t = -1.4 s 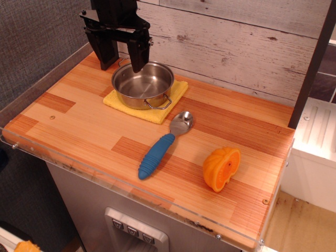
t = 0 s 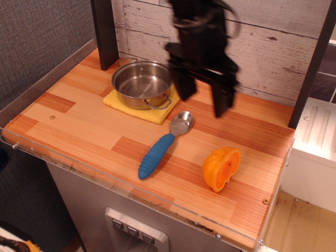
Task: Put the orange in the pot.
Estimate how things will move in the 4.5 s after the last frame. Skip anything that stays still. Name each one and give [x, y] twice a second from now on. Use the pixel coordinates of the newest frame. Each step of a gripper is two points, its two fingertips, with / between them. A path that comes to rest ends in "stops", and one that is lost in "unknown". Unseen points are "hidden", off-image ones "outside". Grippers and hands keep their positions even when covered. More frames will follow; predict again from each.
orange toy fruit half: [221, 168] [221, 168] [221, 168] [220, 164] [213, 144] [163, 76] [150, 65] [145, 79] [138, 87] [137, 88]
black robot gripper: [187, 99]/[220, 115] [190, 127]/[224, 150] [192, 152]/[227, 179] [195, 161]/[228, 185] [193, 146]/[218, 164] [146, 83]/[170, 92] [133, 71]/[156, 78] [129, 73]/[158, 82] [124, 66]/[156, 77] [133, 75]/[165, 86]

